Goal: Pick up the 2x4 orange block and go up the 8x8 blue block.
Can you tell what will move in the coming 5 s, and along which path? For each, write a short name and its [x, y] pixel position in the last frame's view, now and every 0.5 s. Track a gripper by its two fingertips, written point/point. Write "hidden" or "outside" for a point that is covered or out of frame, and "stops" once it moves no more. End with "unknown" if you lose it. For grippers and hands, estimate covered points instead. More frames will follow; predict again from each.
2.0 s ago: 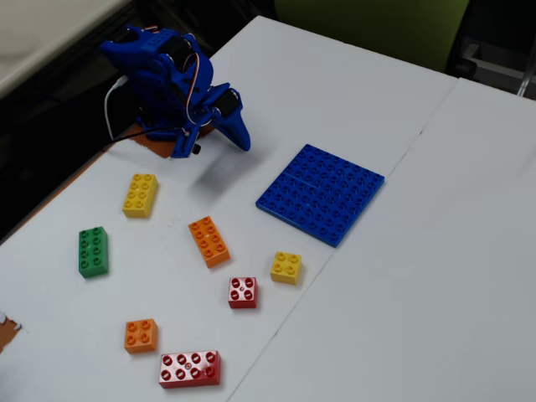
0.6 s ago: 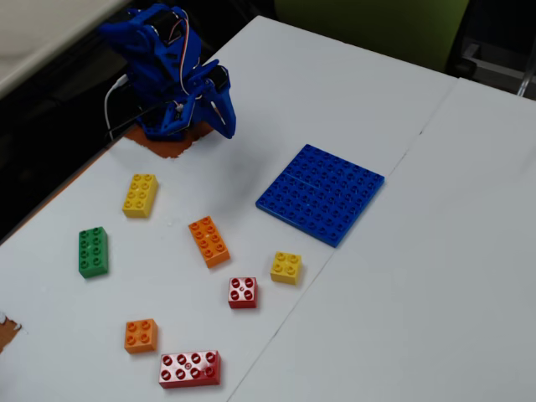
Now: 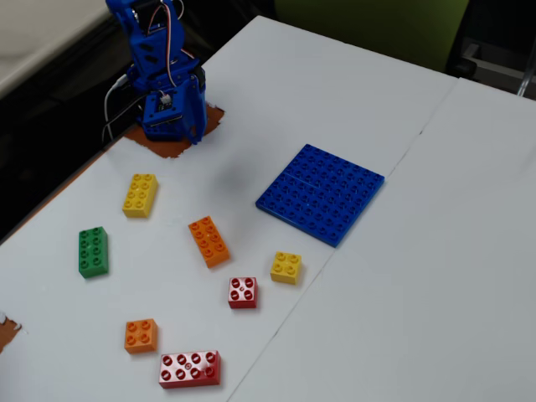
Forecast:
orange 2x4 block: [209, 241] [209, 241] [209, 241] [209, 241] [209, 241] [209, 241] [209, 241] [206, 234] [200, 215] [195, 193] [242, 168]
gripper: [198, 142]/[198, 142] [178, 186]/[178, 186] [176, 215]/[182, 214] [184, 241]/[214, 232] [195, 244]/[227, 230] [199, 248]/[232, 233] [200, 249]/[228, 235] [200, 249]/[218, 240] [192, 229]/[210, 220] [185, 200]/[205, 191] [230, 177]/[248, 166]

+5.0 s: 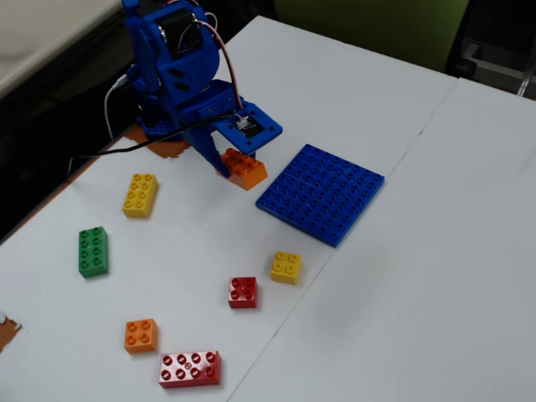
orange 2x4 block: [242, 168] [276, 152] [292, 153] [304, 154] stops
gripper: [230, 177]/[248, 166] [267, 162]/[282, 149] [284, 164]/[298, 151] [296, 161]/[311, 149] stops

